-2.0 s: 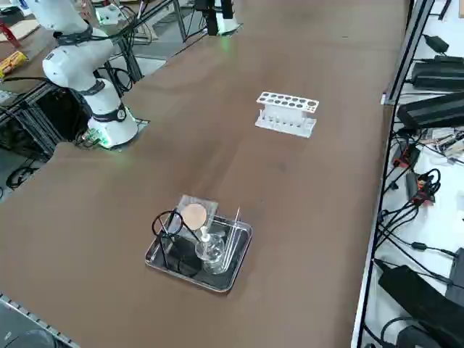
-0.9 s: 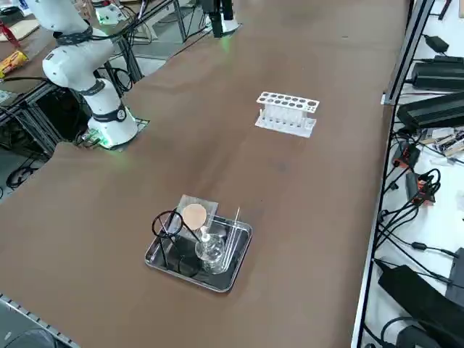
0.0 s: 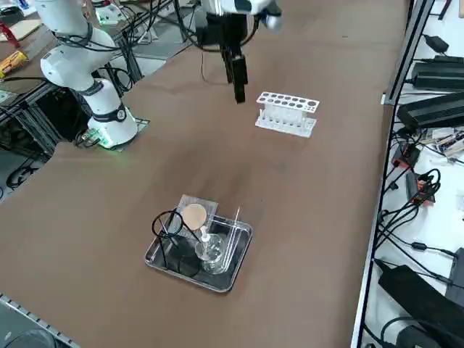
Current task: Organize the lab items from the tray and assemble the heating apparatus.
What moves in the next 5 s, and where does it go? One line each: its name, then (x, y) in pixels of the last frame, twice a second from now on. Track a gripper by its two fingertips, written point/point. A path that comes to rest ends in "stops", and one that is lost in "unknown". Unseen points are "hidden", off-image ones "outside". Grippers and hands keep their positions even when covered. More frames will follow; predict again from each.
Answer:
gripper: (240, 101)/(232, 81) (252, 133)/(237, 113) (251, 164)/(229, 146) (246, 186)/(220, 171) (251, 196)/(225, 184) (253, 204)/(227, 194) (250, 213)/(226, 205) (247, 215)/(227, 208) (246, 215)/(228, 209) stops

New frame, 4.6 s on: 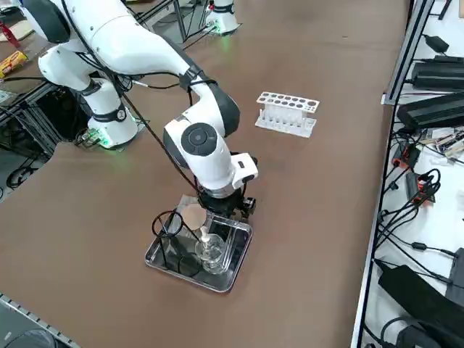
clear glass test tube: (232, 237) (232, 237) (231, 238) (230, 238) (229, 239) (230, 238) (236, 232) (244, 216) (256, 169) (269, 121) hidden
glass alcohol lamp: (211, 251) (211, 251) (211, 251) (205, 251) (198, 251) (192, 251) stops
gripper: (246, 216)/(229, 210) (245, 216)/(231, 211) (245, 216)/(233, 212) (243, 215)/(234, 213) (243, 215)/(236, 213) (244, 215)/(238, 213) (250, 213)/(243, 211) (259, 191)/(252, 189) (273, 149)/(266, 145) (293, 95)/(286, 91) (318, 58)/(312, 53)

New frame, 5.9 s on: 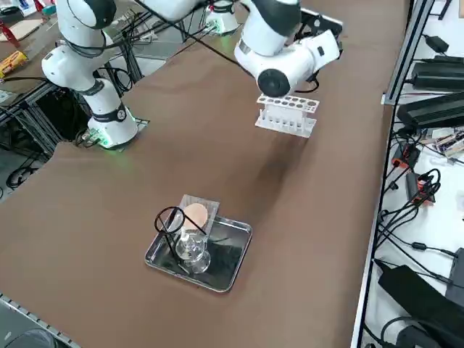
gripper: (333, 36)/(327, 34) (333, 40)/(327, 38) (333, 44)/(327, 43) (332, 48)/(325, 47) (329, 53)/(322, 52) (328, 57)/(322, 56) (326, 59)/(319, 57) (325, 59)/(319, 58) (323, 62)/(317, 61) (320, 68)/(314, 67) (319, 71)/(313, 69)

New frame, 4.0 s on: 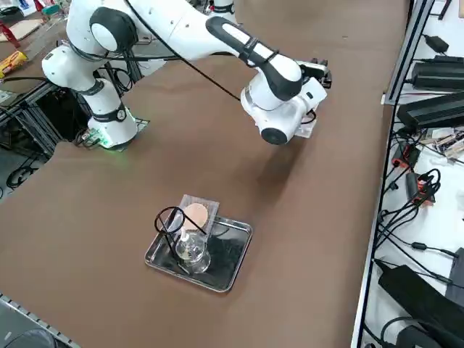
gripper: (323, 62)/(317, 61) (320, 68)/(314, 67) (319, 71)/(313, 69) (320, 72)/(312, 70) (327, 75)/(305, 70) (329, 78)/(305, 71) (327, 86)/(302, 76) (320, 97)/(295, 83) (306, 121)/(282, 102) (278, 150)/(260, 123) (240, 189)/(236, 156)

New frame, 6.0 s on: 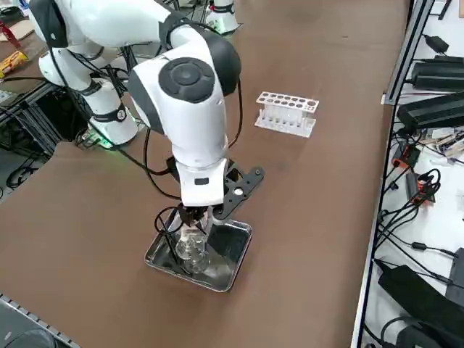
gripper: (201, 225)/(225, 200) (190, 232)/(218, 213) (187, 241)/(215, 224) (182, 249)/(208, 232) (181, 249)/(204, 232) (180, 247)/(201, 230) (177, 250)/(198, 233) (176, 251)/(196, 234) stops

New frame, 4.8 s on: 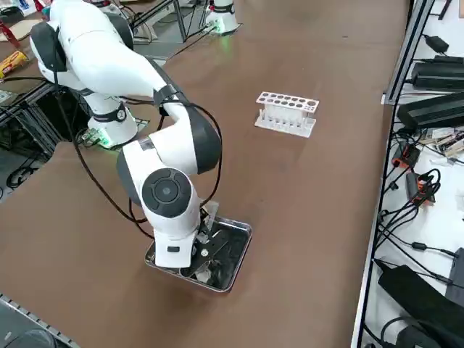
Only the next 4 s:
gripper: (176, 248)/(194, 233) (176, 248)/(193, 233) (176, 247)/(192, 233) (177, 246)/(191, 234) (178, 246)/(190, 235) (179, 246)/(190, 237) (182, 248)/(191, 240) (184, 250)/(193, 243) (188, 253)/(197, 245)

